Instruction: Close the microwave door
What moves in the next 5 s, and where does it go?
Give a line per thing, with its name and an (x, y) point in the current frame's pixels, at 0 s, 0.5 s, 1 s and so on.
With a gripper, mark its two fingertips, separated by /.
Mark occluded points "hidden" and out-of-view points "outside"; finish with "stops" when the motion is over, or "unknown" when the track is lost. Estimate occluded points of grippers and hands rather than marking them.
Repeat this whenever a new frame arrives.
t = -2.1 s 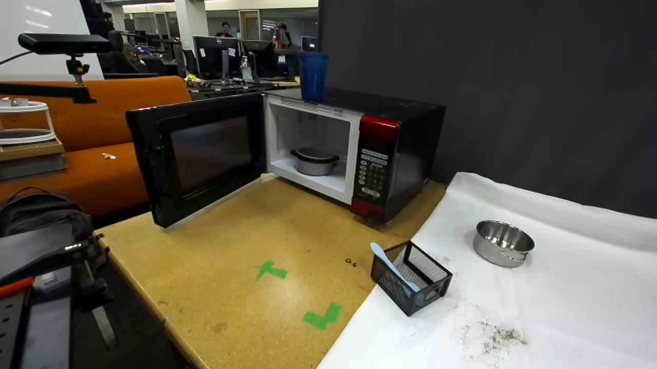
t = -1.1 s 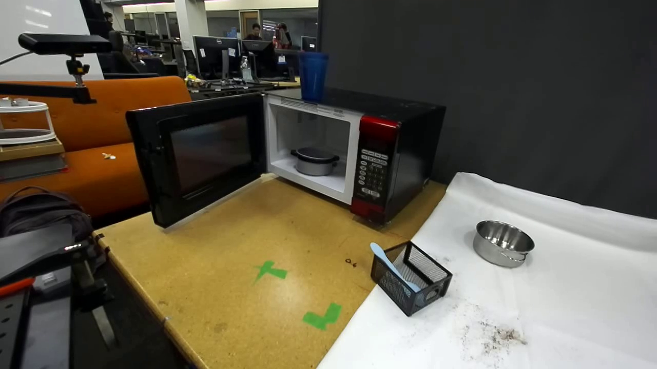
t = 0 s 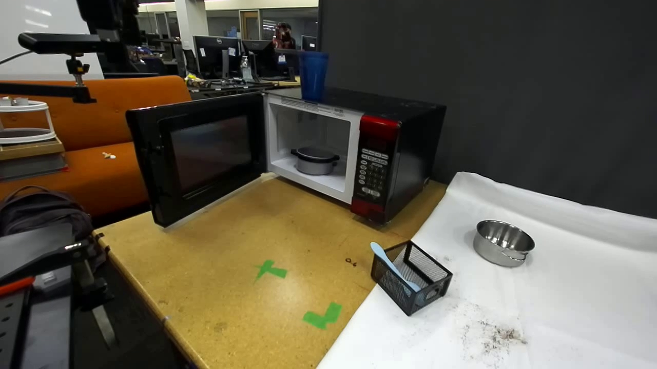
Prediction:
red and black microwave door: (201, 154) (201, 154) (201, 154) (201, 154) (201, 154) (201, 154) (201, 154) (202, 154) (205, 155) (221, 158) (247, 161)
black two-finger gripper: (116, 60)/(134, 46) (91, 99)/(115, 86) (116, 96)/(142, 82) (112, 102)/(140, 88) (103, 104)/(137, 93) (109, 110)/(145, 98) (124, 118)/(154, 106) (131, 121)/(151, 113) (141, 127)/(153, 120) (172, 137)/(180, 131) (222, 146)/(226, 139)

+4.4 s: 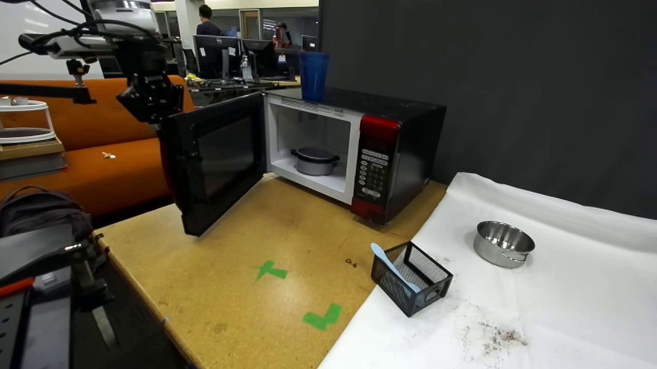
red and black microwave door: (216, 158) (242, 160) (275, 160) (292, 157) (299, 155) stops
black two-finger gripper: (162, 135)/(171, 129) (212, 144)/(217, 138) (270, 145)/(275, 146) (310, 135)/(317, 138) (319, 129)/(337, 134) (315, 93)/(346, 106) (292, 92)/(315, 108) (247, 119)/(254, 135) (234, 131)/(237, 146) (241, 131)/(247, 145) (253, 127)/(262, 141)

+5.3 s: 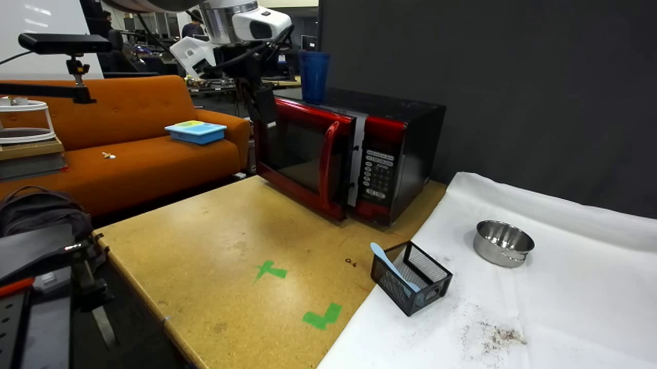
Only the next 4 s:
black two-finger gripper: (261, 125)/(273, 138) (272, 120)/(282, 127) (296, 128)/(302, 132) (305, 125)/(310, 128) (311, 118)/(316, 121) (312, 117)/(317, 120) (314, 117)/(320, 120) (321, 116)/(326, 119) (314, 115)/(319, 117)

